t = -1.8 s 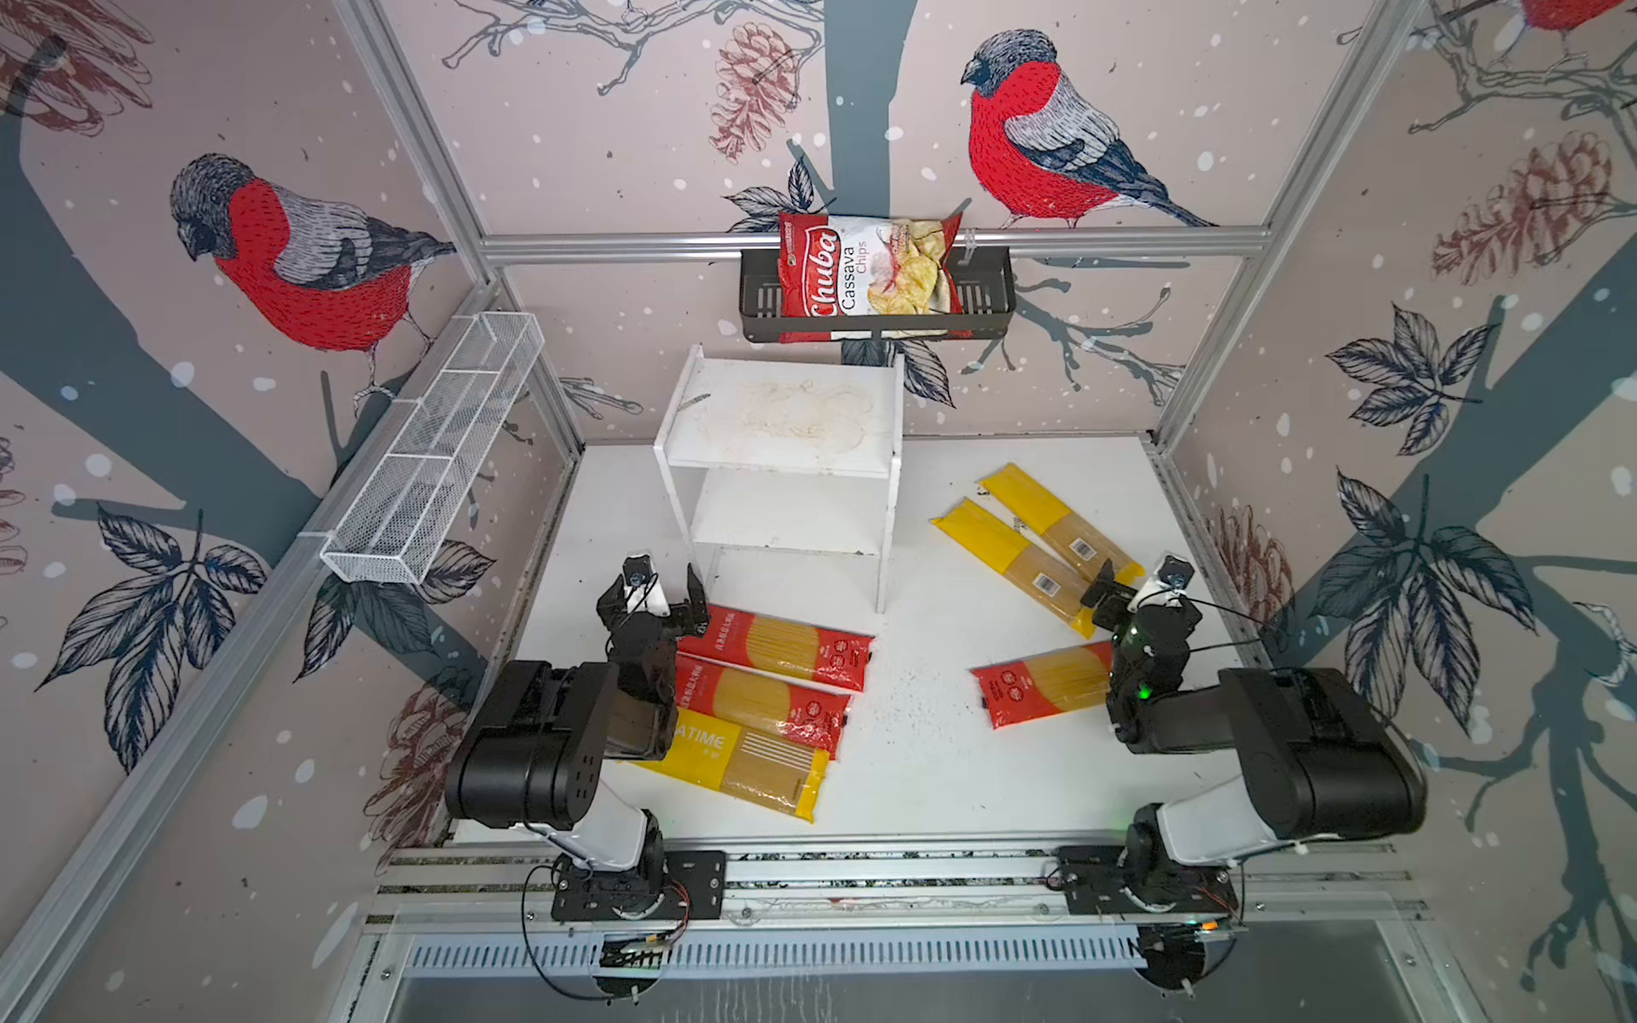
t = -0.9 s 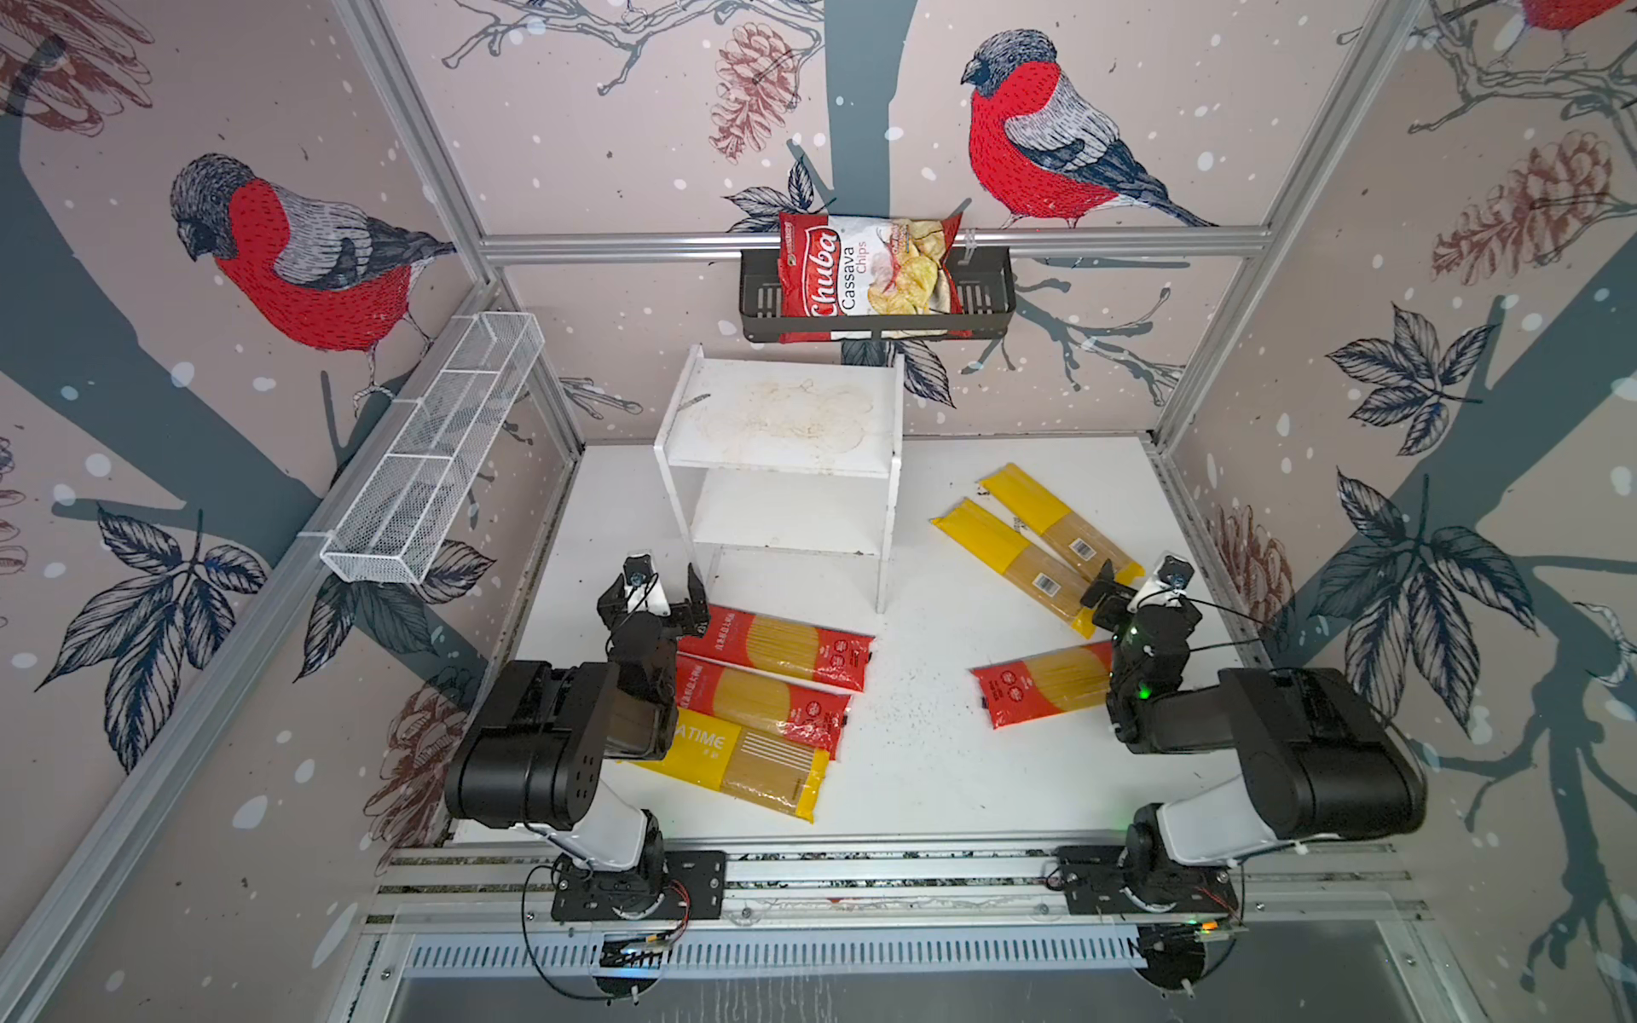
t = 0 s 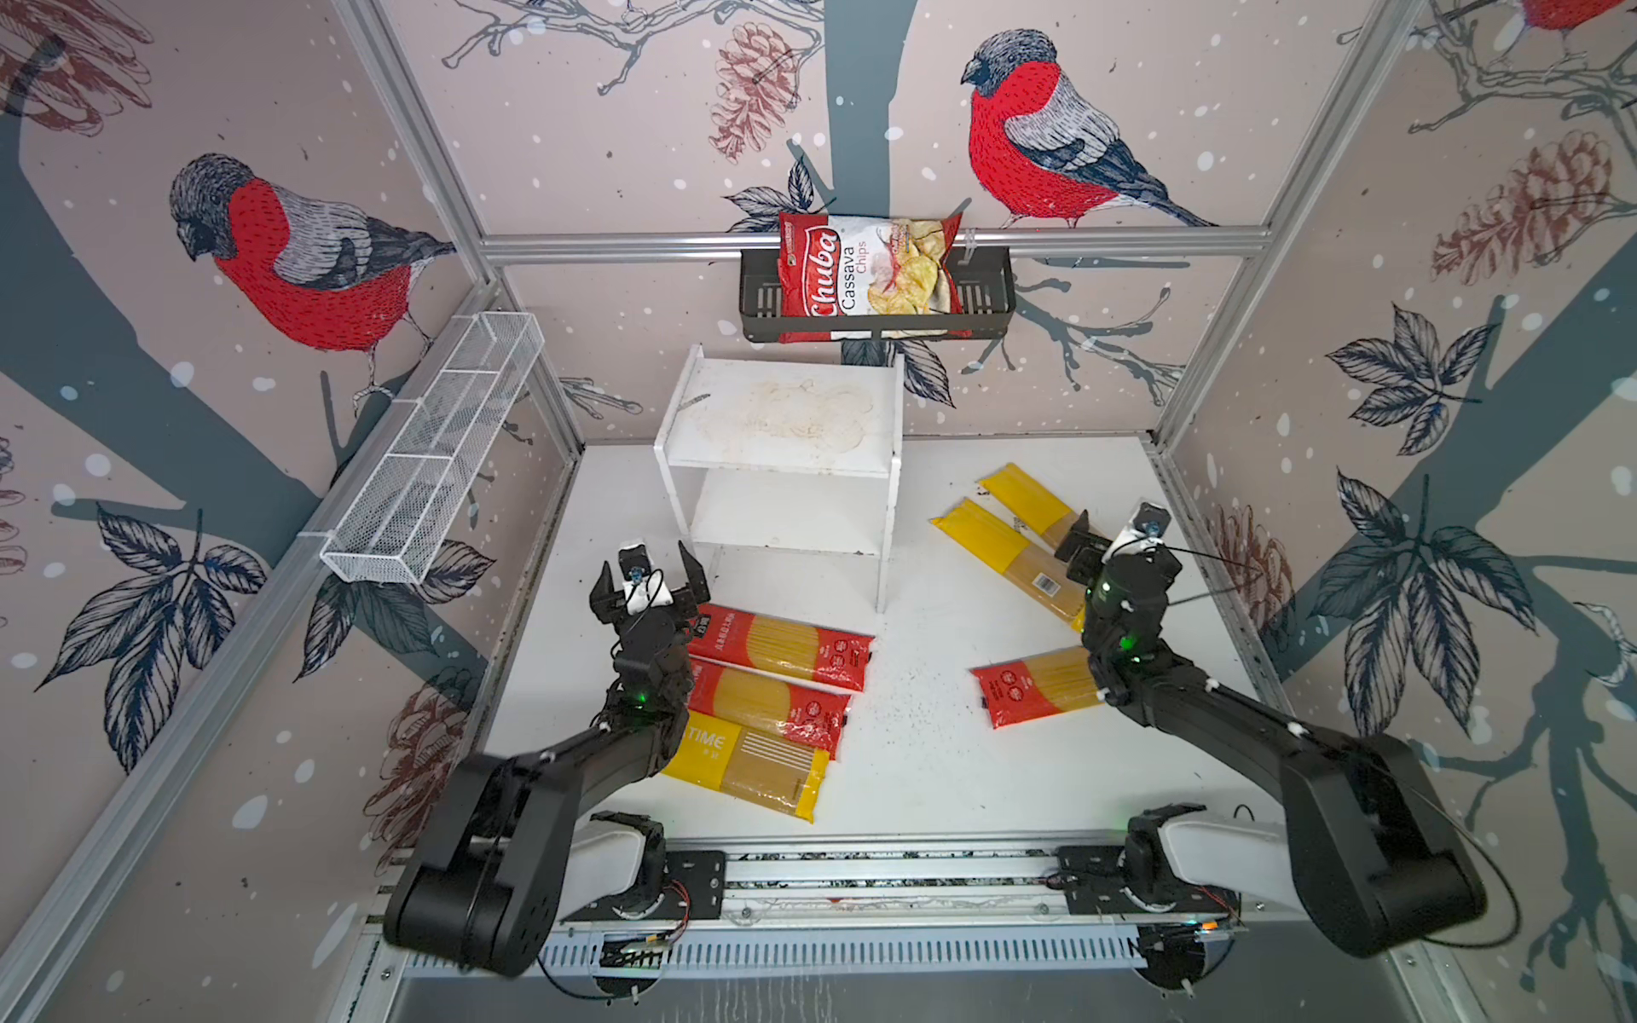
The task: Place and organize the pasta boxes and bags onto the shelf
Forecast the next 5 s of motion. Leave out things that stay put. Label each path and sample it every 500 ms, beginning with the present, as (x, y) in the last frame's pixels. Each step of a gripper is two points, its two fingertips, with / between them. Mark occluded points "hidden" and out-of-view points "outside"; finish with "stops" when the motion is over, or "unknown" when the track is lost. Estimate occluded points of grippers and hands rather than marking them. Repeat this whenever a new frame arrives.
red spaghetti bag: (1077, 678) (1077, 678) (1077, 677) (1074, 674) (1059, 666) (1053, 661) (1036, 665) (1000, 675) (994, 669) (988, 659) (978, 646)
robot's left gripper: (609, 563)/(677, 545) (625, 598)/(663, 571) (800, 624)/(849, 629) (860, 629)/(909, 644) (862, 627)/(911, 641) (883, 637)/(930, 654) (888, 638)/(935, 653) (887, 637)/(935, 652) (910, 629)/(955, 649) stops
robot's right gripper: (1086, 514)/(1152, 538) (987, 572)/(1025, 595) (1020, 663)/(1057, 700) (1017, 680)/(1033, 706) (962, 657)/(970, 664) (1052, 598)/(1084, 625) (998, 645)/(1031, 666) (974, 636)/(1007, 660) (975, 692)/(1011, 729) (1018, 639)/(1045, 682) (1006, 628)/(1023, 666)

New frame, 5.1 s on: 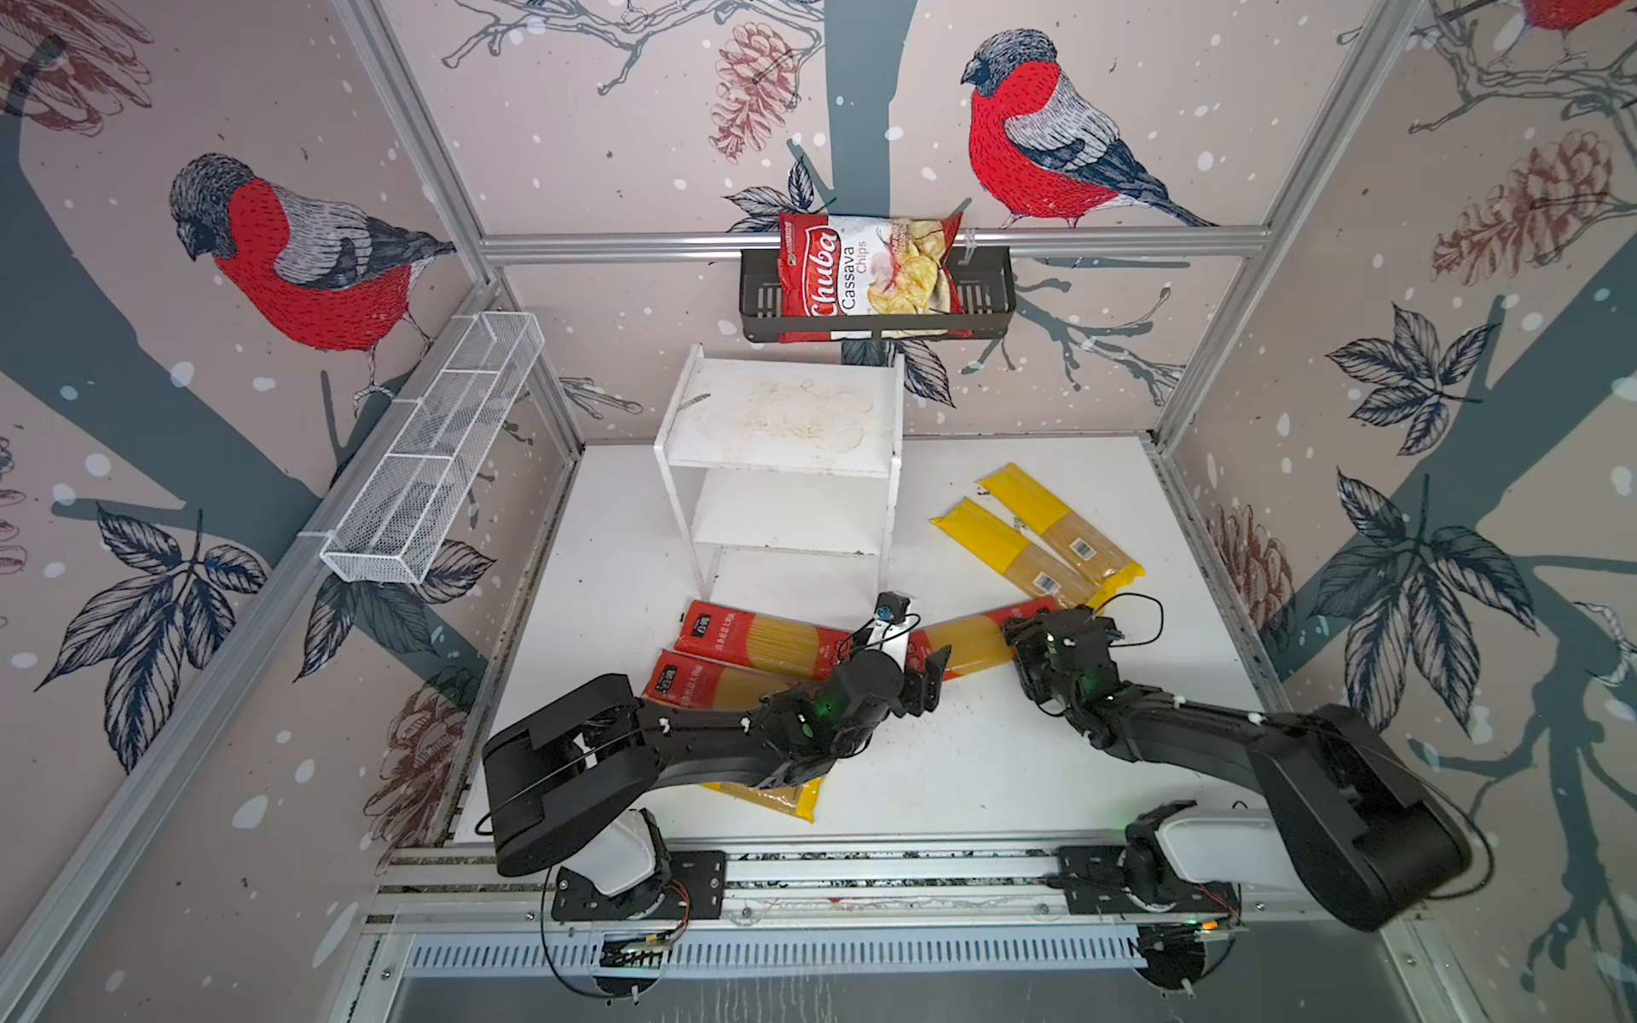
red spaghetti bag: (975, 642) (972, 639) (972, 639) (963, 626) (959, 620) (978, 601) (967, 585) (934, 581) (898, 574) (873, 561) (867, 556)
robot's left gripper: (902, 630)/(949, 650) (896, 623)/(944, 641) (895, 627)/(941, 645) (903, 638)/(949, 657) (893, 629)/(940, 645) (879, 609)/(926, 624) (866, 596)/(903, 614) (898, 594)/(928, 622) (897, 590)/(912, 612) (870, 580)/(887, 605) (871, 584)/(878, 600)
robot's right gripper: (1007, 626)/(1018, 659) (1013, 639)/(1017, 647) (1002, 637)/(1019, 673) (977, 609)/(984, 641) (980, 615)/(982, 618) (991, 576)/(995, 579) (987, 556)/(991, 556) (961, 557)/(963, 554) (902, 560)/(903, 556) (880, 548)/(881, 544) (874, 544)/(874, 541)

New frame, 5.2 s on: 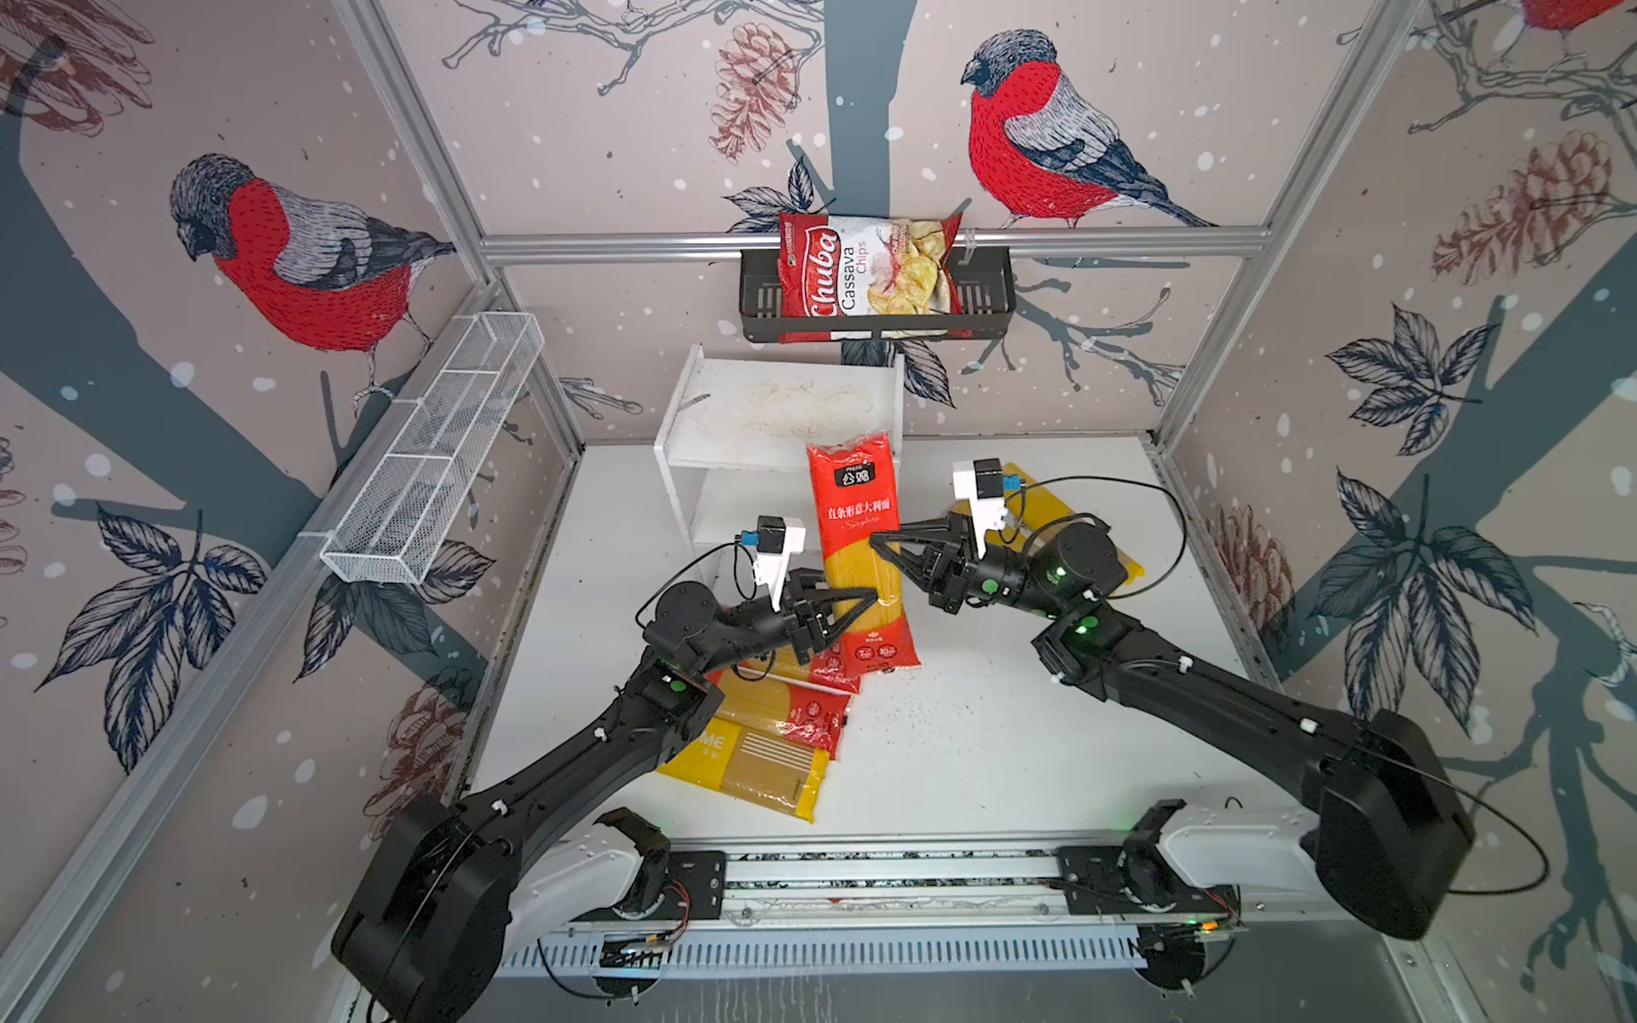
red spaghetti bag: (864, 555) (844, 547) (804, 502) (813, 504) (808, 475) (798, 436) (795, 440) (795, 440) (788, 439) (762, 435) (747, 427)
robot's left gripper: (870, 582)/(876, 594) (856, 573)/(861, 578) (823, 527)/(827, 527) (823, 528)/(826, 525) (787, 528)/(792, 523) (767, 529)/(770, 523) (780, 525)/(782, 519) (805, 520)/(814, 512) (794, 507)/(798, 503) (763, 508)/(765, 505) (719, 490)/(720, 485)
robot's right gripper: (871, 537)/(872, 534) (873, 542)/(880, 523) (867, 602)/(875, 584) (836, 600)/(837, 597) (825, 554)/(824, 556) (791, 499)/(789, 506) (813, 522)/(811, 536) (856, 551)/(857, 564) (864, 570)/(868, 584) (854, 571)/(861, 585) (849, 576)/(858, 589)

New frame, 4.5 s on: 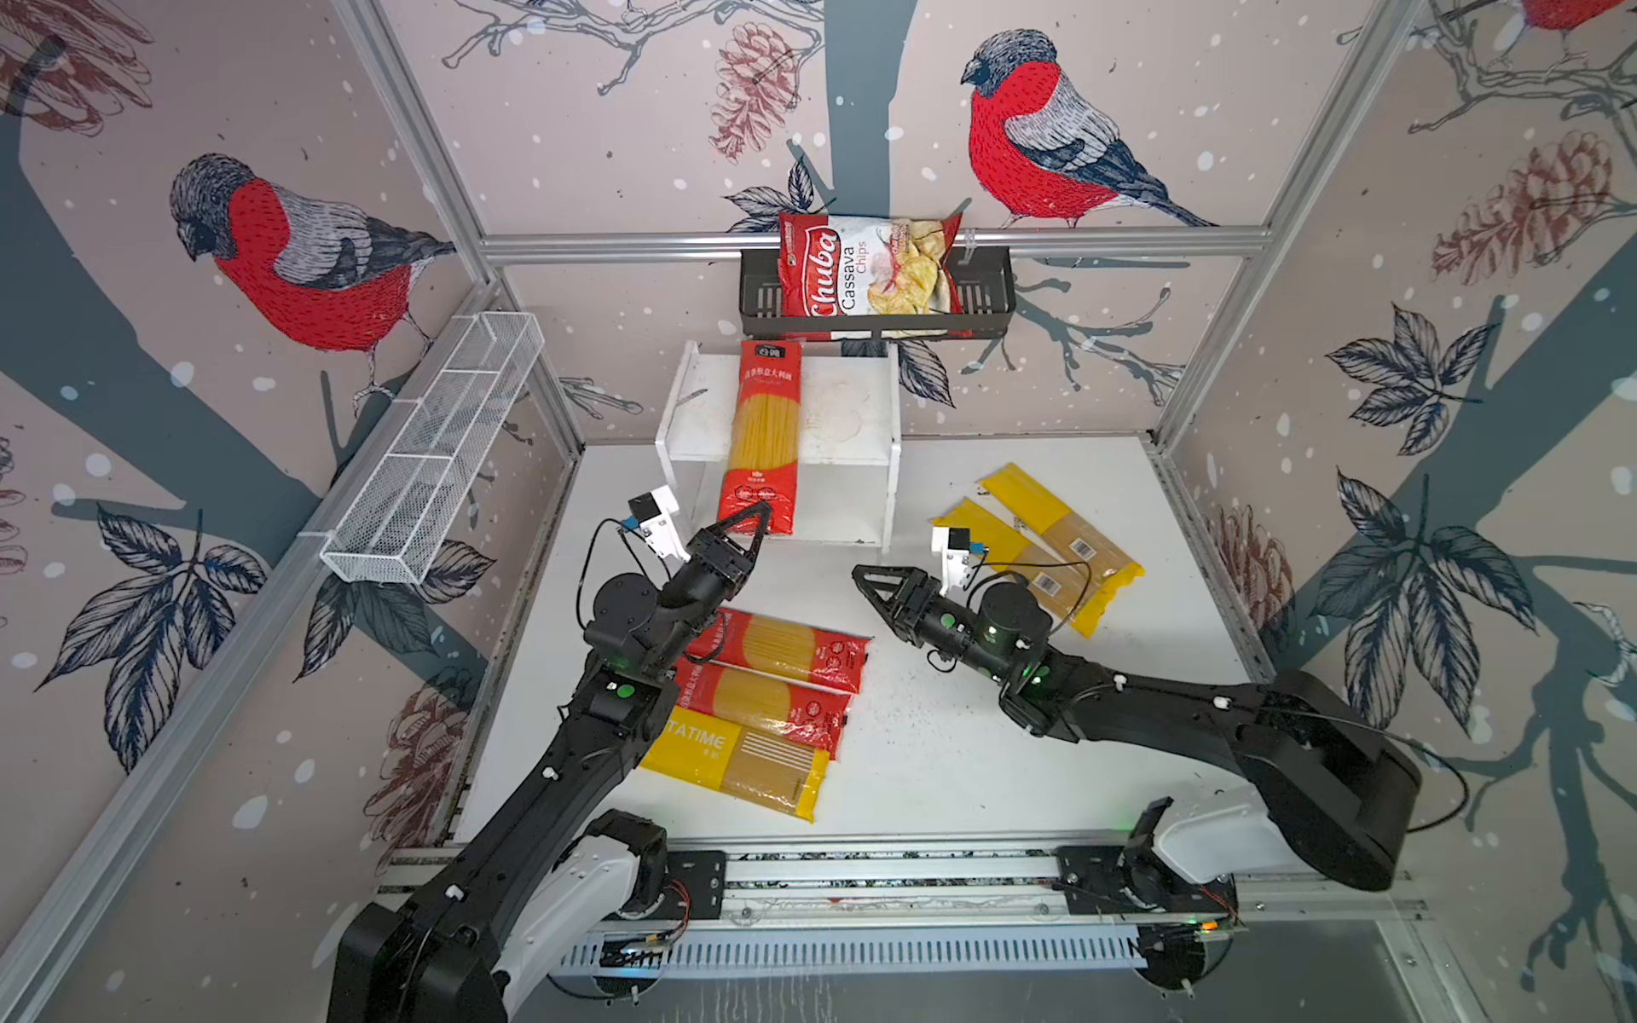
red spaghetti bag: (762, 435) (747, 427) (731, 420) (719, 413) stops
red spaghetti bag: (773, 647) (773, 647) (773, 647) (773, 647) (773, 647) (773, 647) (773, 647) (773, 647) (776, 647) (804, 648) (865, 652)
robot's left gripper: (763, 508)/(765, 505) (719, 490)/(720, 485) (718, 475)/(719, 468) (716, 493)/(719, 479) (719, 479)/(721, 470) (707, 517)/(722, 505) (742, 606)/(772, 602) (779, 625)/(814, 623) (768, 618)/(808, 615) (778, 629)/(816, 625) (796, 651)/(833, 649)
robot's right gripper: (854, 571)/(861, 585) (849, 576)/(858, 589) (844, 587)/(855, 598) (844, 593)/(856, 604) (838, 595)/(851, 605) (854, 605)/(870, 616) (871, 647)/(890, 660) (863, 661)/(882, 674) (848, 669)/(856, 674) (893, 674)/(894, 675) (965, 671)/(975, 678)

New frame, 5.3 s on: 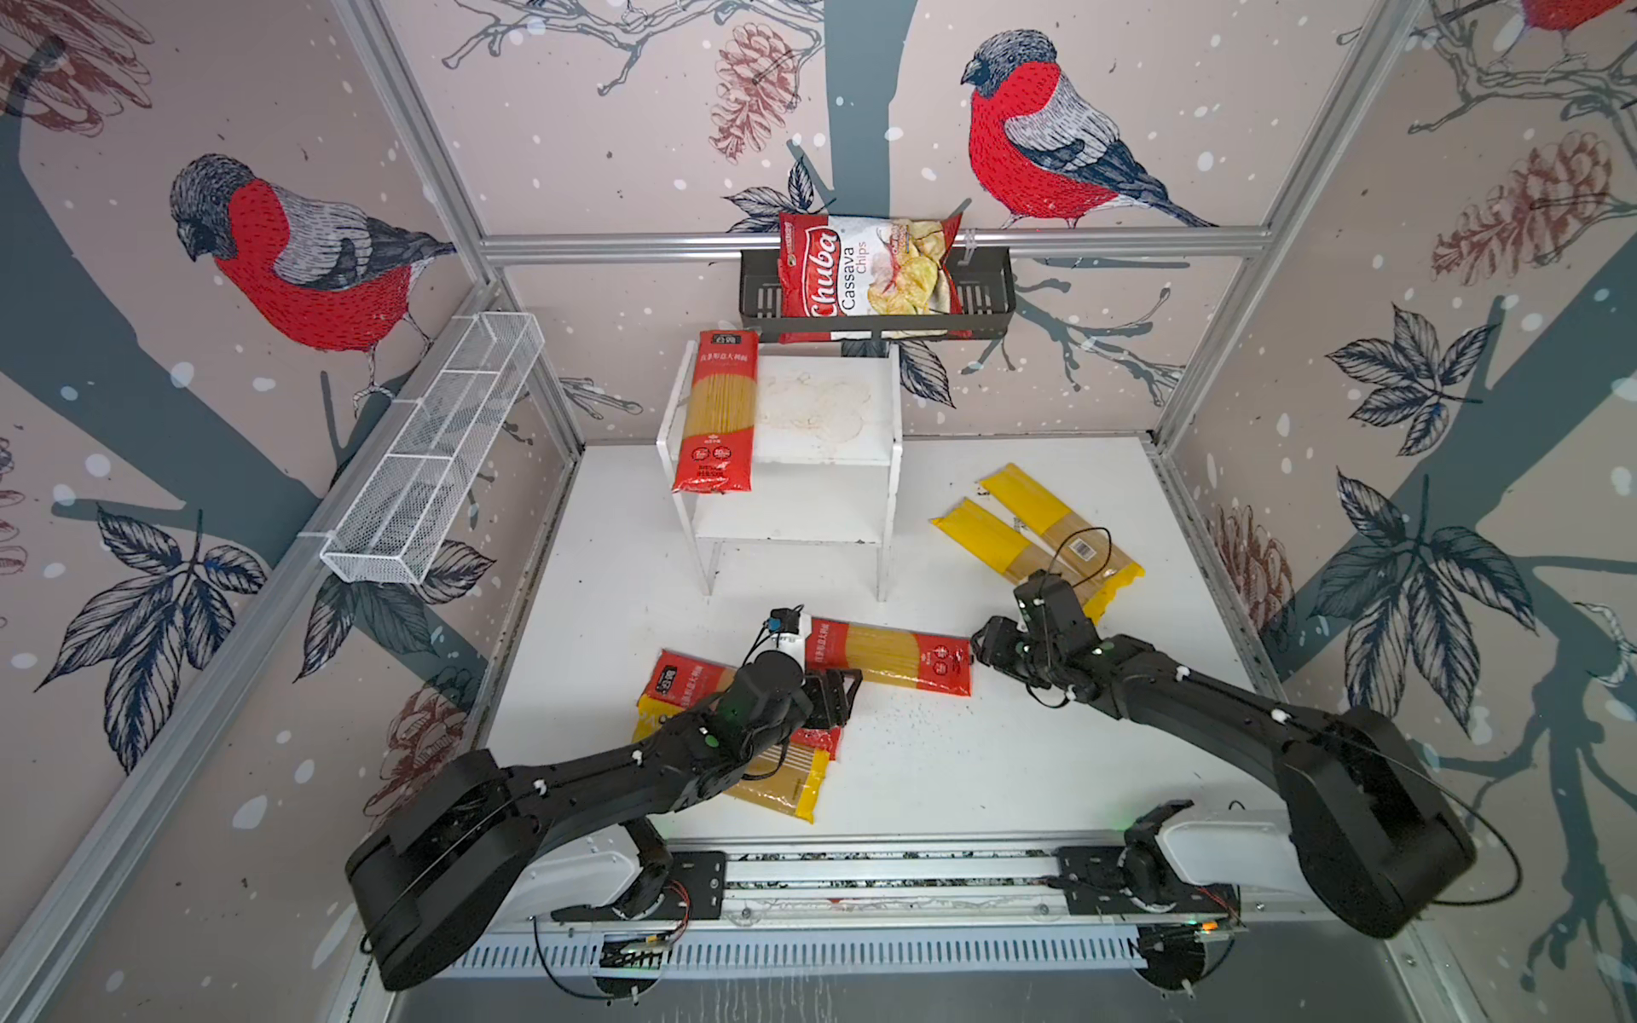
red spaghetti bag: (877, 655) (875, 655) (870, 662) (871, 662) (872, 662) (872, 664) (877, 670) (885, 678) (885, 662) (874, 620) (849, 555)
robot's left gripper: (822, 674)/(860, 675) (860, 699)/(897, 702) (866, 695)/(897, 692) (853, 670)/(879, 664) (847, 684)/(872, 678) (854, 688)/(864, 685) (838, 658)/(852, 654) (791, 618)/(811, 614) (761, 589)/(784, 587) (727, 566)/(754, 564) (727, 561)/(763, 561)
robot's right gripper: (972, 640)/(998, 653) (914, 590)/(941, 598) (901, 642)/(926, 647) (903, 683)/(926, 690) (889, 656)/(910, 663) (872, 660)/(878, 662) (873, 663)/(876, 664) (883, 670)/(886, 670) (889, 662)/(891, 660) (882, 633)/(883, 631) (869, 534)/(870, 534)

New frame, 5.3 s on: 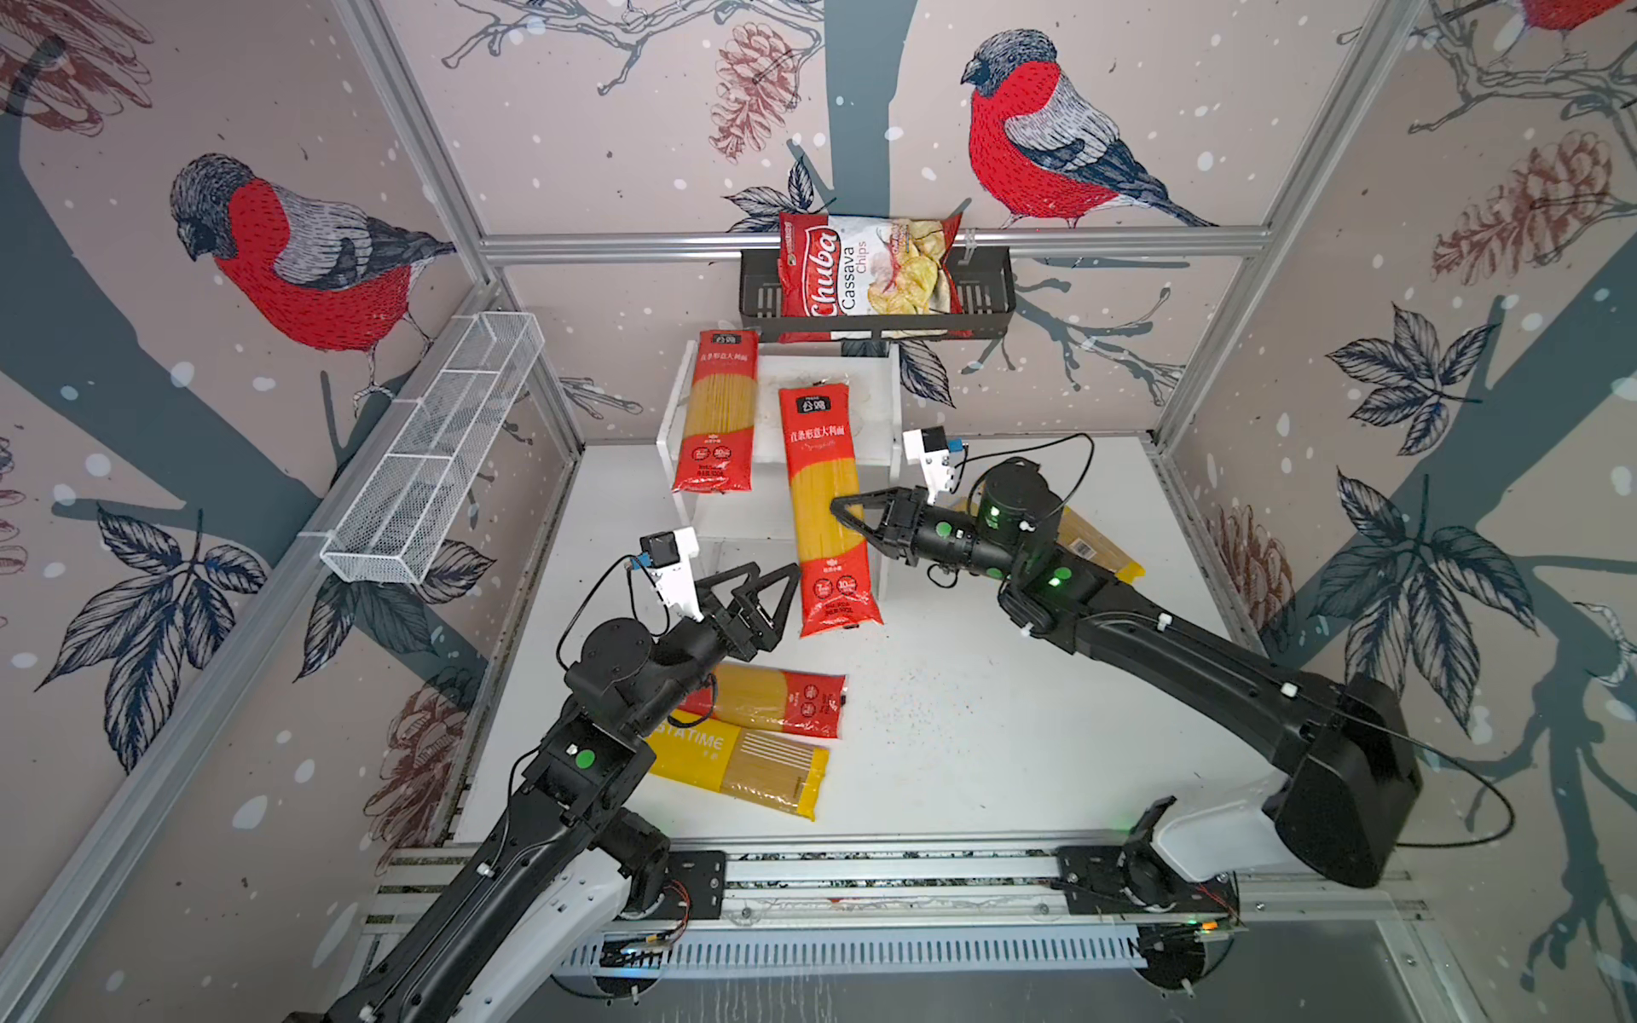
red spaghetti bag: (829, 506) (822, 481) (808, 480) (802, 473) (800, 461) (793, 446) (785, 425) stops
robot's left gripper: (758, 566)/(796, 568) (795, 571)/(814, 572) (808, 562)/(817, 561) (802, 536)/(808, 534) (799, 521)/(805, 518) (778, 520)/(794, 514) (739, 552)/(766, 545) (752, 570)/(777, 563) (766, 578)/(791, 572) stops
robot's right gripper: (833, 503)/(834, 505) (823, 478)/(824, 481) (816, 476)/(819, 483) (825, 493)/(831, 505) (817, 517)/(822, 523) (810, 500)/(811, 501) (792, 470)/(793, 471) (796, 476)/(803, 487) (782, 491)/(790, 502) (783, 480)/(784, 481) (787, 480)/(789, 483)

